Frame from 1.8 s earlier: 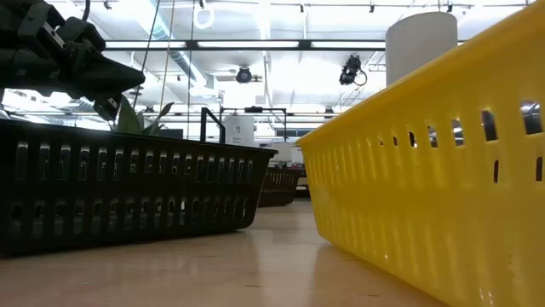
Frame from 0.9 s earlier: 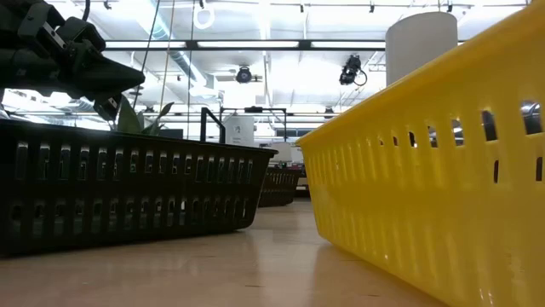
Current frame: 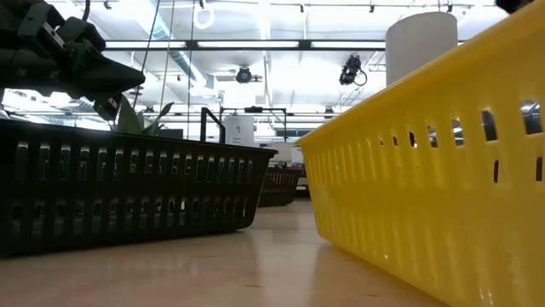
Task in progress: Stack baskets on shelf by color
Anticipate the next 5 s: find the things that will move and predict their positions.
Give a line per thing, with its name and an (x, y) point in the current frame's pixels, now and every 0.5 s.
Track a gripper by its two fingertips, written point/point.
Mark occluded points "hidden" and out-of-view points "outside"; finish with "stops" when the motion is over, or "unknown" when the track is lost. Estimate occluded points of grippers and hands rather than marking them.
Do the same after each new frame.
robot's left gripper: (145, 81)/(143, 78) (145, 81)/(143, 78) (145, 81)/(143, 78) (145, 80)/(143, 78) (145, 81)/(143, 78) (145, 81)/(143, 78) (146, 73)/(144, 70) (147, 54)/(146, 51) (147, 54)/(146, 52) (158, 83)/(154, 73) (129, 65)/(116, 42)
robot's right gripper: outside outside/(464, 12) outside/(462, 15) outside/(459, 26) outside outside outside outside outside outside outside

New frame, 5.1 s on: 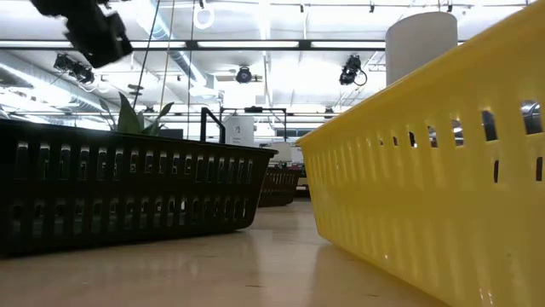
robot's left gripper: (116, 60)/(100, 35) outside outside outside outside outside outside outside outside outside outside

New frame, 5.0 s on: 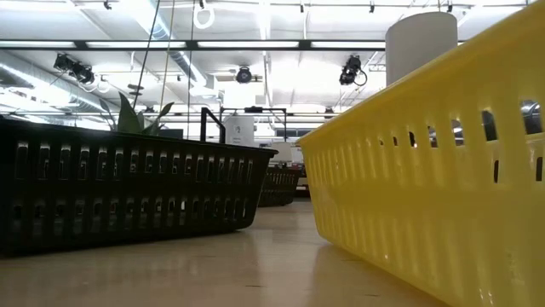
yellow plastic basket: (441, 166) (441, 166) (441, 166) (441, 166) (434, 166) (421, 165) (409, 164) (400, 164) (362, 159) (349, 159) (339, 158)
gray translucent plastic bag: hidden (70, 46) (239, 36) (408, 25) (470, 35) (460, 58) (451, 81) (451, 99) (422, 90) (404, 81) (396, 77)
robot's left gripper: outside outside outside outside (521, 4)/(521, 4) (478, 48)/(478, 48) (462, 26)/(461, 26) (416, 60)/(415, 61) (362, 80)/(362, 81) (353, 67)/(351, 68) (321, 49)/(320, 49)

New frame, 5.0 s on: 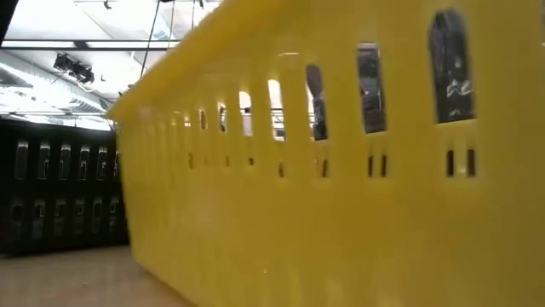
yellow plastic basket: (339, 158) (309, 157) (279, 157) (279, 157) (279, 157) (276, 161) (273, 165) stops
gray translucent plastic bag: (396, 77) (396, 70) (396, 64) (396, 64) (396, 64) (382, 64) (369, 64) (360, 49) (340, 53) (315, 82) (305, 97)
robot's left gripper: (321, 49)/(320, 49) (313, 52)/(306, 54) (323, 44)/(293, 53) (318, 45)/(285, 47) (322, 104)/(289, 112) (303, 142)/(294, 144) (286, 95)/(282, 95) outside (296, 42)/(295, 42) (300, 85)/(300, 84) (294, 97)/(294, 97)

